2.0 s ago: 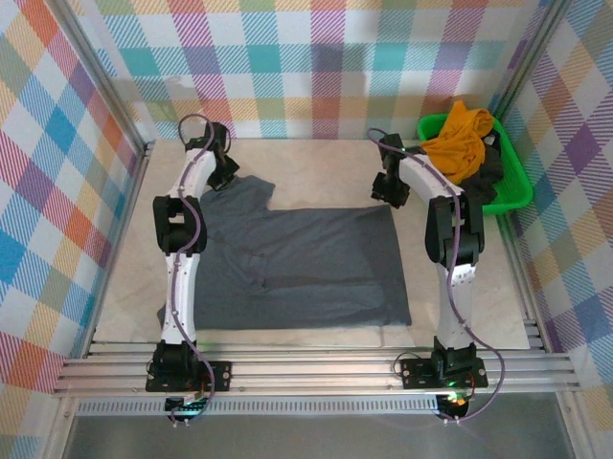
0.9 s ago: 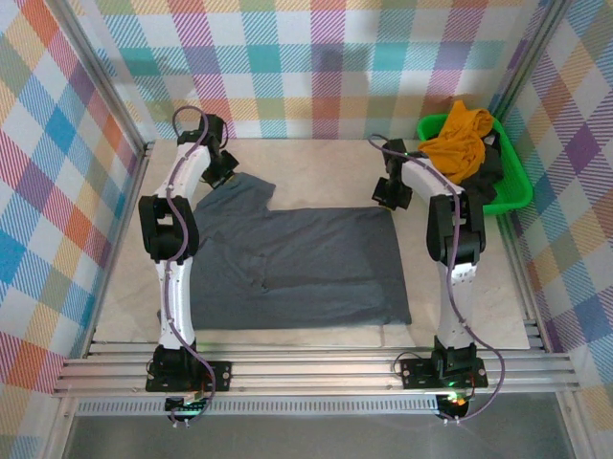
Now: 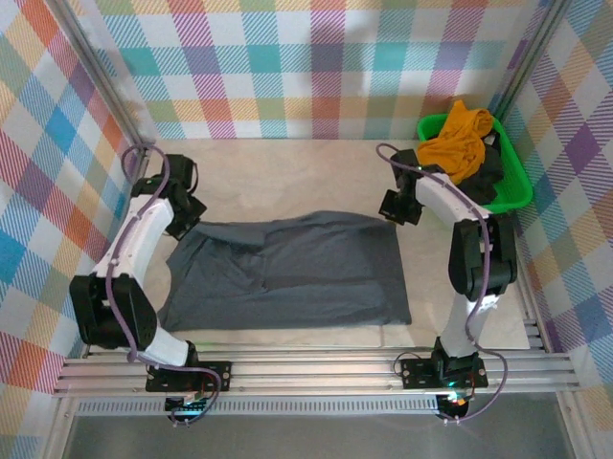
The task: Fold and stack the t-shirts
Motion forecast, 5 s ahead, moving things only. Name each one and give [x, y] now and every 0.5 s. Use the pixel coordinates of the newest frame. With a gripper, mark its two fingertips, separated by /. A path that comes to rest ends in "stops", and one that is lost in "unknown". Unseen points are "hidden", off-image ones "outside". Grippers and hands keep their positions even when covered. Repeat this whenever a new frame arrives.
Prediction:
dark grey t-shirt: [287, 273] [285, 283] [285, 285] [285, 286] [285, 286] [285, 286] [285, 286] [287, 284] [293, 270] [295, 240] [295, 240]
robot's left gripper: [187, 225]/[187, 224] [167, 251]/[167, 250] [167, 269]/[168, 269] [166, 280]/[166, 280] [173, 300]/[173, 300] [176, 300]/[176, 300] [176, 286]/[188, 268] [194, 253]/[199, 246] [210, 242]/[213, 237] [207, 225]/[217, 212] [217, 252]/[227, 235]
robot's right gripper: [393, 219]/[393, 220] [402, 251]/[402, 251] [401, 264]/[401, 265] [404, 267]/[405, 267] [398, 258]/[407, 262] [393, 272]/[393, 272] [391, 253]/[396, 255] [363, 258]/[368, 259] [375, 240]/[379, 242] [375, 200]/[383, 204] [360, 228]/[370, 232]

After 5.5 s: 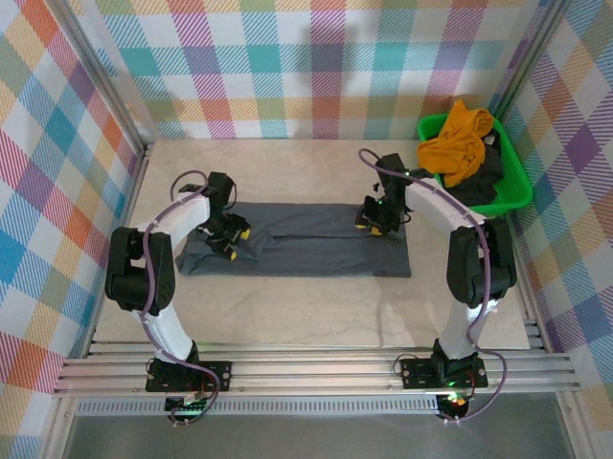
dark grey t-shirt: [295, 240] [295, 240] [295, 240] [295, 240] [295, 240] [295, 240] [295, 240] [295, 240] [299, 240] [317, 236] [319, 237]
robot's left gripper: [235, 255]/[245, 239] [248, 257]/[248, 257] [256, 263]/[256, 262] [258, 268]/[259, 267] [260, 267]/[260, 266] [258, 267]/[264, 258] [234, 253]/[242, 241] [222, 262]/[224, 259] [230, 231]/[231, 229] [288, 173]/[291, 168] [280, 168]/[294, 149]
robot's right gripper: [359, 226]/[369, 230] [360, 229]/[370, 233] [361, 231]/[371, 235] [360, 233]/[370, 237] [360, 233]/[370, 238] [360, 233]/[370, 238] [382, 223]/[392, 228] [386, 225]/[396, 228] [382, 261]/[392, 265] [330, 308]/[342, 310] [328, 274]/[344, 281]

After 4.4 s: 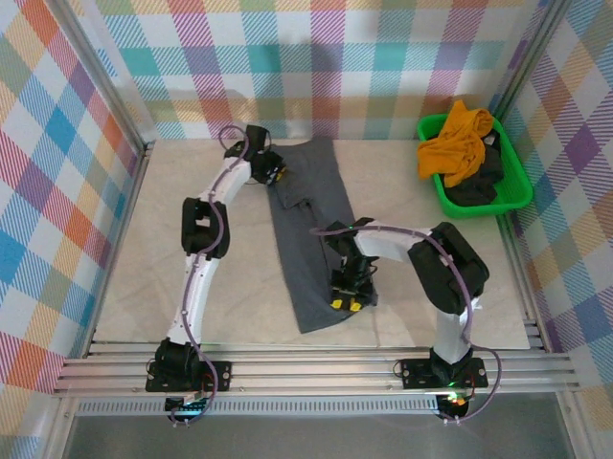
dark grey t-shirt: [316, 235] [318, 237] [320, 238] [320, 238] [321, 239] [317, 222] [315, 208] [315, 201] stops
robot's left gripper: [281, 174]/[283, 171] [284, 172]/[296, 153] [264, 257]/[275, 246] [281, 322]/[293, 316] [286, 326]/[292, 323] [282, 317]/[283, 317] [286, 234]/[287, 234] [280, 206]/[288, 196] [264, 253]/[277, 236] [282, 253]/[288, 243] [281, 227]/[281, 226]
robot's right gripper: [339, 307]/[350, 309] [321, 287]/[337, 292] [365, 282]/[380, 290] [368, 312]/[382, 320] [365, 319]/[373, 322] [363, 312]/[363, 312] [353, 232]/[354, 232] [343, 198]/[353, 205] [355, 219]/[370, 229] [349, 241]/[358, 250] [351, 217]/[351, 217]

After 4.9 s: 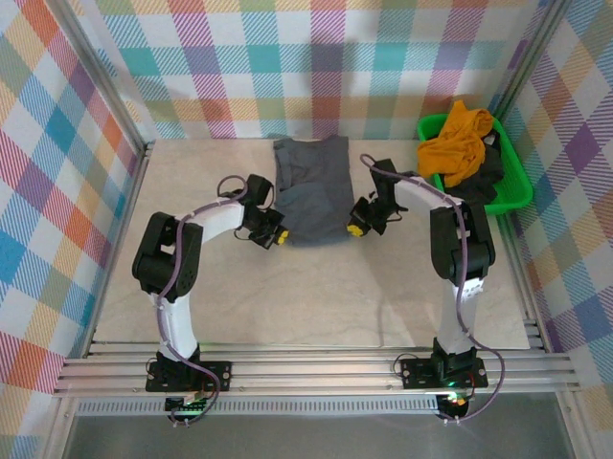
dark grey t-shirt: [313, 192] [314, 222] [314, 244] [315, 233] [314, 219] [314, 221] [314, 221] [280, 207] [216, 180] [195, 171] [195, 173]
robot's left gripper: [283, 237]/[283, 237] [277, 228]/[277, 227] [269, 296]/[270, 295] [275, 241]/[276, 241] [277, 195]/[289, 177] [300, 248]/[313, 225] [343, 255]/[350, 236] [317, 233]/[317, 232] [224, 205]/[224, 204] [222, 188]/[222, 188] [185, 206]/[200, 176]
robot's right gripper: [351, 230]/[352, 231] [350, 223]/[350, 223] [354, 296]/[355, 296] [353, 239]/[353, 239] [345, 174]/[355, 187] [362, 195]/[374, 209] [368, 212]/[379, 226] [373, 212]/[383, 226] [370, 208]/[380, 222] [368, 198]/[378, 212] [370, 171]/[387, 193]

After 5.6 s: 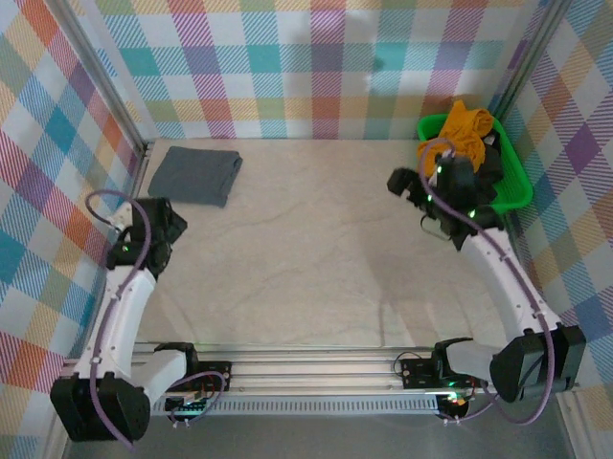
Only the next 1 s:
robot's left gripper: [142, 250]/[168, 221] [174, 248]/[206, 236] [191, 236]/[224, 232]
robot's right gripper: [396, 178]/[426, 194] [403, 229]/[436, 230] [411, 234]/[443, 237]

